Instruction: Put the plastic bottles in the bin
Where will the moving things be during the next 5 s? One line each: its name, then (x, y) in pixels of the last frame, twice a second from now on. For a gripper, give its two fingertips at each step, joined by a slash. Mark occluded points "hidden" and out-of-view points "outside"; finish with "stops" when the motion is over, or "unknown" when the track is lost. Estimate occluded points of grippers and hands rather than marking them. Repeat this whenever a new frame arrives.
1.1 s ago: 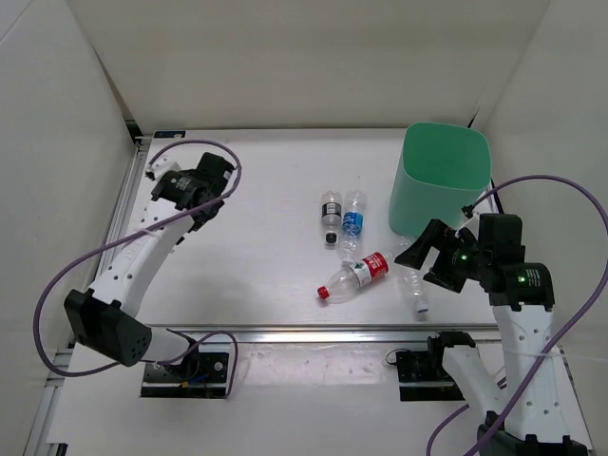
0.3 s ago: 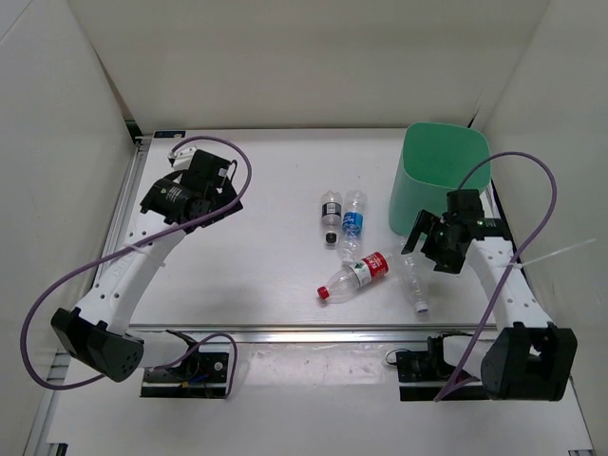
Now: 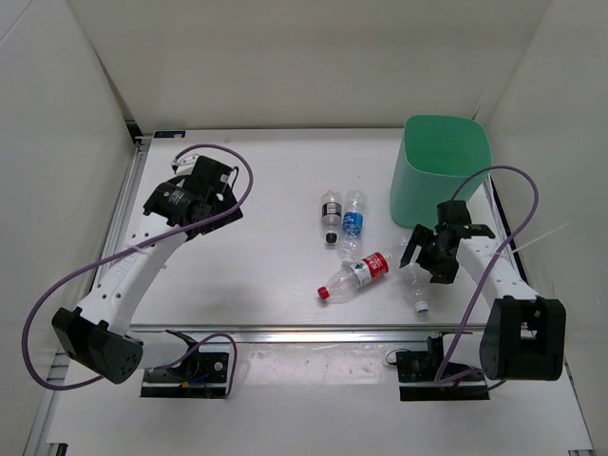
clear unlabelled bottle with white cap: (412, 275) (422, 249) (457, 155) (439, 149) hidden hidden hidden hidden hidden hidden hidden
small black-label bottle: (331, 217) (331, 217) (331, 217) (331, 217) (331, 217) (331, 209) (337, 139) (392, 88) (409, 116) (428, 152) hidden
robot's left gripper: (196, 230)/(231, 216) (195, 234)/(229, 219) (209, 228)/(242, 213) (245, 188)/(277, 180) (306, 194)/(334, 192) (325, 213)/(341, 211) (330, 123)/(346, 116) (389, 80)/(403, 76) (399, 105)/(413, 101) (398, 128)/(426, 132) (336, 145)/(366, 150)
robot's right gripper: (402, 266)/(430, 279) (404, 272)/(420, 280) (446, 151)/(465, 160) (434, 124)/(466, 140) (428, 148)/(459, 167) (428, 177)/(459, 194) (439, 195)/(468, 216) (454, 221)/(482, 242) (457, 237)/(485, 255) (438, 236)/(464, 255) (432, 224)/(457, 243)

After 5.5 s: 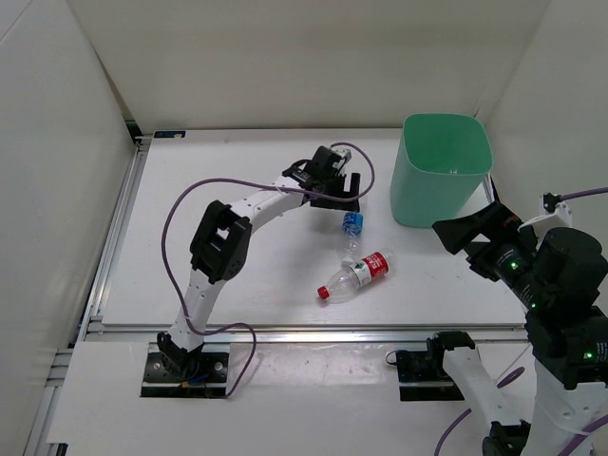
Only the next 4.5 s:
blue-label bottle: (352, 226) (359, 192) (374, 105) (401, 96) (428, 151) (453, 178) stops
red-label bottle with red cap: (358, 275) (358, 275) (358, 275) (358, 275) (358, 275) (358, 275) (359, 275) (362, 275) (375, 247) (459, 121)
robot's left gripper: (331, 206)/(359, 209) (349, 221)/(367, 221) (366, 122)/(386, 122) (388, 71)/(406, 69) (412, 107)/(438, 108) (307, 131)/(344, 136) (207, 191)/(244, 180) (192, 217)/(230, 206) (181, 223)/(219, 211) (196, 227)/(235, 218)
robot's right gripper: (436, 222)/(463, 240) (442, 223)/(471, 242) (443, 222)/(473, 242) (444, 225)/(473, 245) (445, 227)/(475, 248) (396, 218)/(425, 229) (363, 250)/(383, 279) (361, 267)/(378, 292) (369, 246)/(380, 262) (492, 87)/(506, 106)

